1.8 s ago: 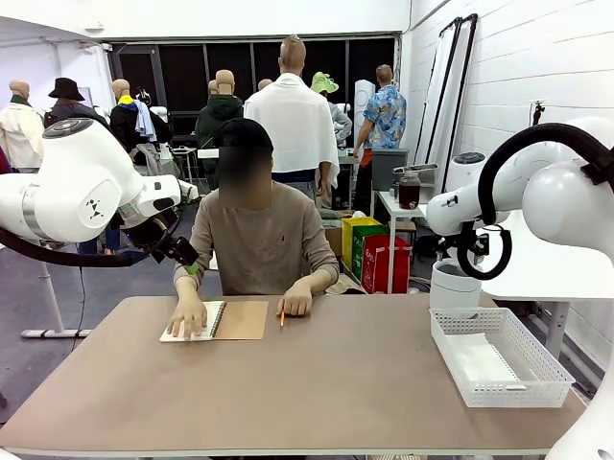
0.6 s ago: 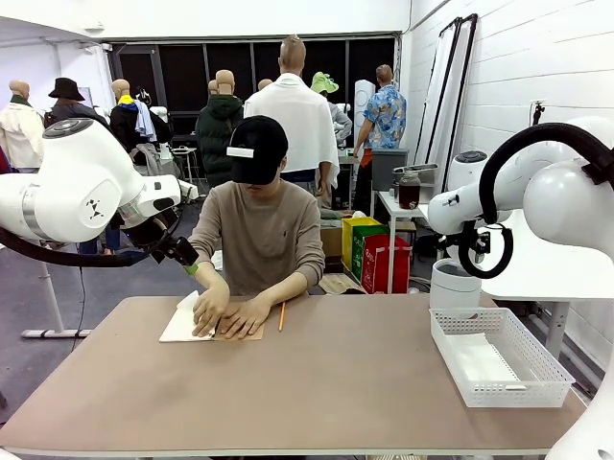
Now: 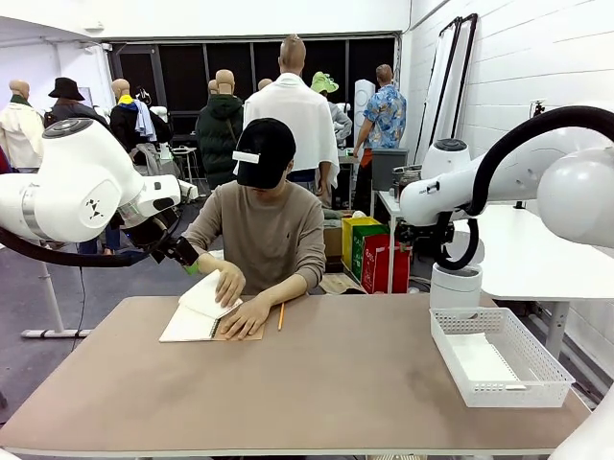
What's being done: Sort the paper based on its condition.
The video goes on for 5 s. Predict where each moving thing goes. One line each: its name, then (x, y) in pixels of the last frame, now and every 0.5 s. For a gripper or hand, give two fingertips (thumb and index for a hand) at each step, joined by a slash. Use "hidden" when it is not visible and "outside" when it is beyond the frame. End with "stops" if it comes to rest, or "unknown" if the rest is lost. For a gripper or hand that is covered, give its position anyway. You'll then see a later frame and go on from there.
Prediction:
white sheet of paper: (209, 295) (221, 278) (217, 284) (224, 284) (227, 271) (241, 273) (249, 268) (258, 263) (255, 261) (242, 261) (243, 257)
hand on the left: (233, 296)/(228, 307) (240, 267)/(248, 275) (223, 290)/(208, 300) (225, 289)/(222, 295) (231, 267)/(235, 272) (227, 270)/(232, 278) (241, 266)/(248, 274) (256, 262)/(264, 269) (251, 256)/(262, 281) (239, 251)/(250, 267) (242, 252)/(255, 264)
hand on the right: (227, 318)/(221, 333) (228, 318)/(221, 333) (228, 318)/(221, 333) (228, 318)/(221, 333) (231, 309)/(224, 324) (245, 271)/(240, 286) (252, 261)/(244, 276) (258, 250)/(248, 265) (251, 251)/(244, 260) (244, 246)/(236, 254) (244, 247)/(235, 258)
robot's right gripper: (431, 251)/(400, 249) (404, 252)/(377, 255) (403, 253)/(378, 256) (385, 253)/(362, 257) (383, 255)/(362, 263) (393, 250)/(373, 258) stops

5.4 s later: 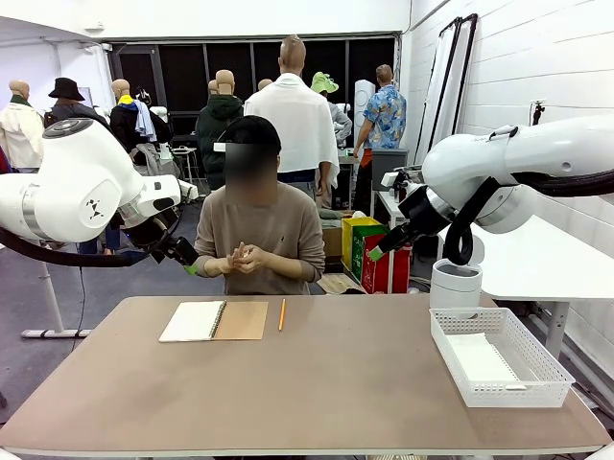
white sheet of paper: (238, 259) (242, 258) (259, 277) (295, 323) (341, 369) (356, 387) stops
hand on the left: (234, 253)/(244, 259) (239, 251)/(252, 261) (241, 252)/(255, 264) (240, 256)/(250, 268) (238, 258)/(246, 269) (238, 257)/(247, 265) (243, 273)/(247, 280) (233, 290)/(233, 297) (221, 294)/(220, 301) stops
hand on the right: (243, 247)/(233, 259) (244, 241)/(236, 248) (254, 252)/(253, 257) (276, 286)/(291, 296) (278, 287)/(290, 297) (279, 278)/(283, 288) (278, 283)/(283, 290) (272, 290)/(280, 294) (269, 293)/(279, 297) stops
robot's right gripper: (393, 249)/(373, 257) (393, 249)/(373, 257) (393, 249)/(373, 257) (393, 249)/(373, 257) (393, 249)/(373, 257) (393, 249)/(373, 257) (389, 256)/(369, 266) (377, 291)/(362, 309) (371, 316)/(358, 336) (371, 313)/(358, 333) (369, 323)/(357, 343)

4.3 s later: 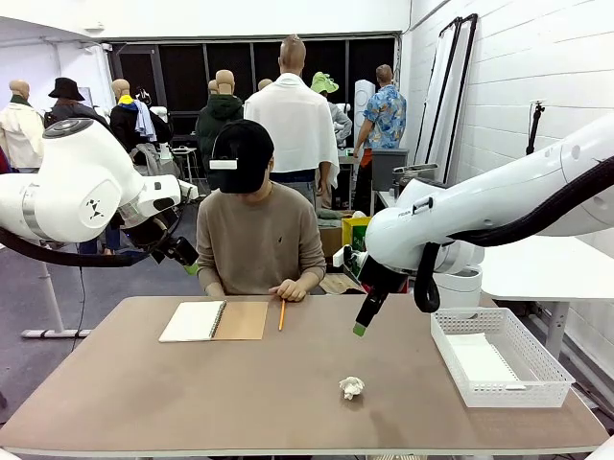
white sheet of paper: (352, 387) (352, 387) (352, 387) (352, 387) (352, 387) (352, 387) (352, 387) (352, 387) (352, 388) (353, 380) (365, 347)
hand on the left: (223, 292)/(222, 300) (225, 293)/(222, 298) (227, 293)/(222, 297) (236, 286)/(235, 290) outside outside outside outside outside outside outside
hand on the right: (269, 291)/(278, 296) (267, 291)/(276, 296) (265, 291)/(273, 295) (257, 286)/(260, 290) outside outside outside outside outside outside outside
robot's right gripper: (371, 314)/(358, 333) (370, 316)/(357, 335) (366, 340)/(357, 362) (355, 363)/(349, 387) (353, 366)/(349, 391) (355, 369)/(351, 394) (354, 374)/(350, 399) (353, 379)/(349, 402) (355, 385)/(352, 402) (353, 386)/(351, 397) (365, 343)/(360, 352)

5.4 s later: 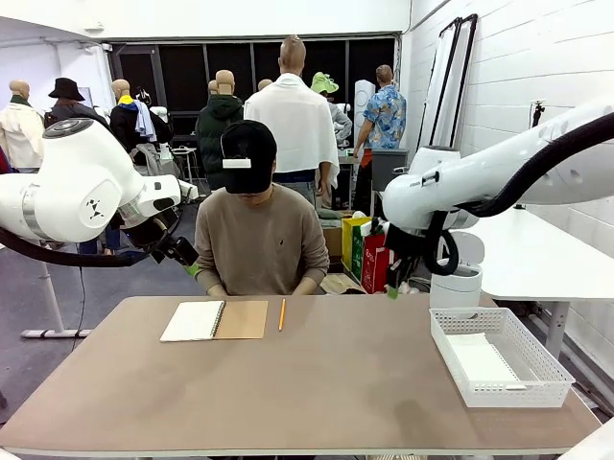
white sheet of paper: (399, 287) (406, 280) (407, 278) (432, 258) (448, 250) (448, 250) (448, 254) (449, 260) (452, 265) hidden hidden
robot's right gripper: (402, 289)/(394, 295) (409, 282)/(399, 288) (410, 280)/(399, 285) (438, 261)/(425, 264) (454, 252)/(440, 254) (455, 252)/(441, 253) (458, 254)/(444, 255) (458, 263)/(443, 262) (463, 265)/(448, 265) (467, 266)/(447, 265) (472, 261)/(442, 258)

